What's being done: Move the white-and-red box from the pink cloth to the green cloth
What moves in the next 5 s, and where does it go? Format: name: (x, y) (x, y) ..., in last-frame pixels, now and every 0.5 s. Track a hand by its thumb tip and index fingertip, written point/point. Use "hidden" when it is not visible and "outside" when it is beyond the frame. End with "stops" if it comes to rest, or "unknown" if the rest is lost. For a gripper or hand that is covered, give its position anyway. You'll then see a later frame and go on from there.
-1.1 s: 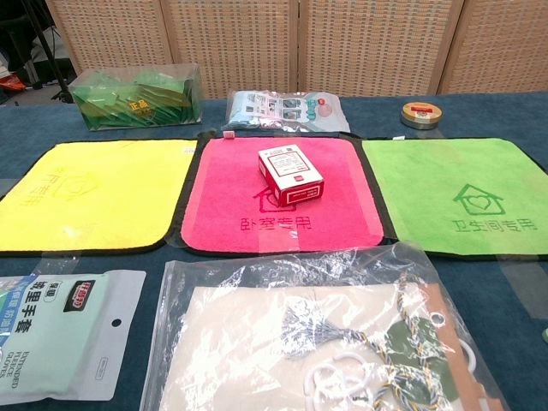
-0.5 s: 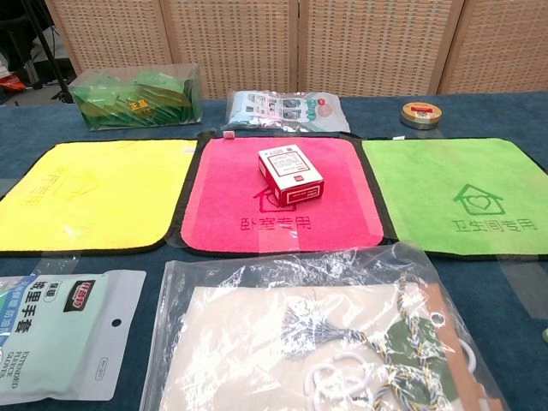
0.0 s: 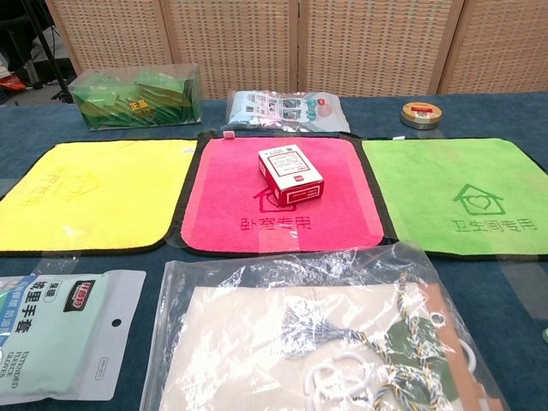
white-and-red box: (291, 175) (291, 175) (291, 175) (291, 175) (291, 175) (291, 175) (291, 175) (307, 170) (329, 164) (377, 154) (408, 152)
five-fingered robot hand: outside outside (542, 199)/(487, 134) (423, 134)/(373, 105) (307, 144)/(265, 127) (272, 170)/(237, 155) (274, 190)/(243, 177) (297, 182)/(269, 170) (327, 177)/(301, 164) (372, 170)/(348, 158) (404, 164)/(380, 152)

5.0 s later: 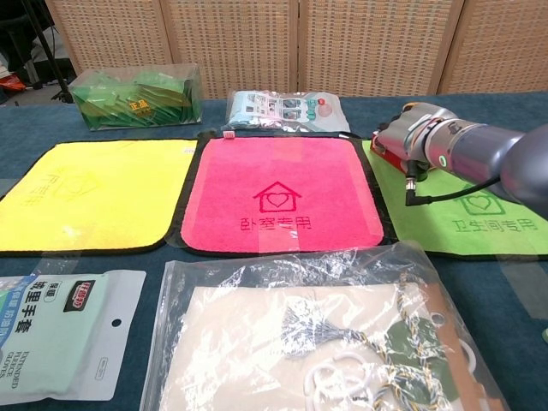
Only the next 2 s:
five-fingered robot hand: (404, 164)/(380, 152) (390, 149)/(366, 137) (384, 133)/(350, 111) (402, 125)/(359, 89) outside

